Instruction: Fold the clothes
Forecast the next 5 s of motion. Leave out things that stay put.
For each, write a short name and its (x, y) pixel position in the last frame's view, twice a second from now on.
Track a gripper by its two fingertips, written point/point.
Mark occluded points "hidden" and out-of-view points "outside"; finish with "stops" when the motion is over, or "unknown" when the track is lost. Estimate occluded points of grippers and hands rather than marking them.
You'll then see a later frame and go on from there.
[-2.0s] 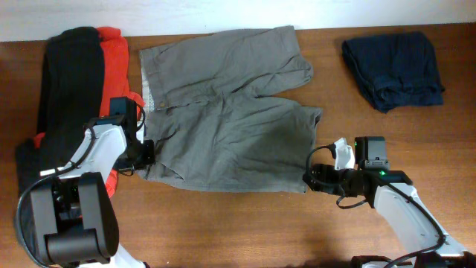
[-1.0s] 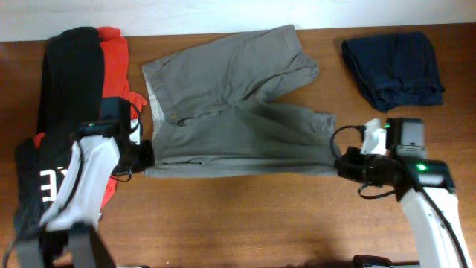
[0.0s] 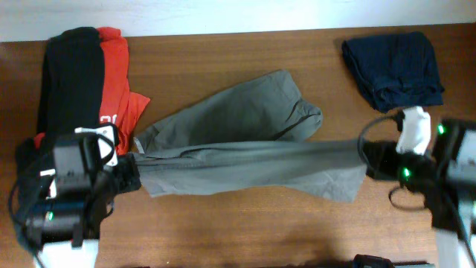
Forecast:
grey shorts: (249, 144) (240, 144) (234, 139) (231, 136) (231, 136) (232, 136) (241, 135) (259, 134) (263, 135) stops
robot's left gripper: (125, 165)/(125, 165) (121, 146)/(121, 146) (125, 127)/(125, 127) (102, 126)/(135, 113) (105, 126)/(140, 113) (108, 127)/(142, 114) (109, 126)/(144, 113) (130, 131)/(163, 121) (161, 113)/(193, 112) (164, 123)/(194, 122) (176, 121)/(204, 126)
robot's right gripper: (365, 146)/(365, 146) (322, 103)/(322, 102) (308, 89)/(308, 89) (296, 86)/(320, 82) (302, 117)/(323, 115) (297, 116)/(310, 113) (312, 119)/(313, 119) (340, 124)/(340, 124) (331, 123)/(341, 125) (334, 112)/(337, 113) (334, 113)/(334, 113)

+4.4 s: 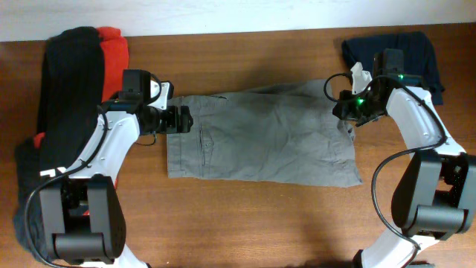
grey shorts: (263, 135) (263, 135) (263, 135) (263, 135) (263, 135) (263, 135) (249, 136) (246, 136) (257, 135) (266, 134) (270, 134)
robot's left gripper: (161, 124)/(192, 122) (176, 121)/(204, 126) (172, 128)/(200, 132) (160, 128)/(187, 131) (166, 136)/(191, 138) (184, 138)/(188, 137) (166, 131)/(167, 131) (156, 119)/(157, 119) (220, 112)/(221, 112) (250, 100)/(251, 100) (267, 100)/(268, 100)
robot's right gripper: (334, 112)/(338, 113) (333, 114)/(335, 114) (329, 119)/(329, 119) (325, 124)/(325, 125) (325, 124)/(325, 124) (325, 124)/(325, 124) (316, 128)/(316, 128) (295, 129)/(295, 129) stops

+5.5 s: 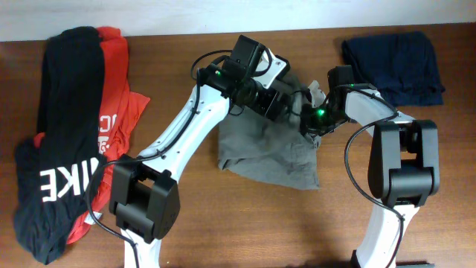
grey shorts: (269, 132) (269, 132) (269, 132) (275, 132) (282, 132) (289, 132) (289, 132) (262, 134) (301, 104) (338, 69) (366, 42)
robot's left gripper: (262, 91)/(289, 108) (234, 82)/(264, 92) (221, 81)/(250, 90) (220, 81)/(250, 90) (217, 81)/(247, 91) (216, 81)/(246, 91) (216, 82)/(246, 92) (215, 83)/(245, 92) (196, 72)/(227, 80) (186, 70)/(218, 77) (186, 70)/(218, 77)
robot's right gripper: (295, 128)/(295, 128) (307, 114)/(313, 115) (290, 126)/(307, 128) (311, 126)/(311, 126) (327, 139)/(333, 140) (325, 124)/(353, 128) (313, 128)/(338, 132) (289, 132)/(292, 133) (304, 103)/(304, 103) (359, 38)/(359, 39) outside

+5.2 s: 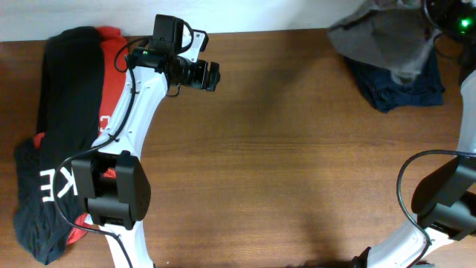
grey shorts: (385, 36) (391, 42) (396, 49) (396, 50) (394, 54) (393, 58) stops
robot's left gripper: (186, 71)/(218, 77) (188, 67)/(219, 73) (188, 63)/(219, 70) stops
robot's right gripper: outside (416, 5)/(416, 5) (424, 67)/(436, 84) (446, 38)/(469, 45) (393, 32)/(427, 31) (382, 60)/(412, 62) (414, 20)/(455, 23) (359, 57)/(394, 54) (346, 71)/(380, 60) (342, 125)/(384, 105) (324, 178)/(360, 164)

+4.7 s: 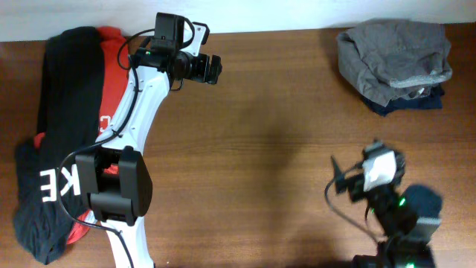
robot's left gripper: (188, 61)/(220, 67) (188, 61)/(220, 67) (188, 61)/(220, 67) (188, 61)/(220, 67) (172, 48)/(208, 59) (147, 88)/(186, 101) (137, 150)/(177, 160) (135, 161)/(176, 171) (133, 167)/(174, 176) stops
robot's right gripper: (331, 161)/(371, 145) (325, 177)/(362, 163) stops

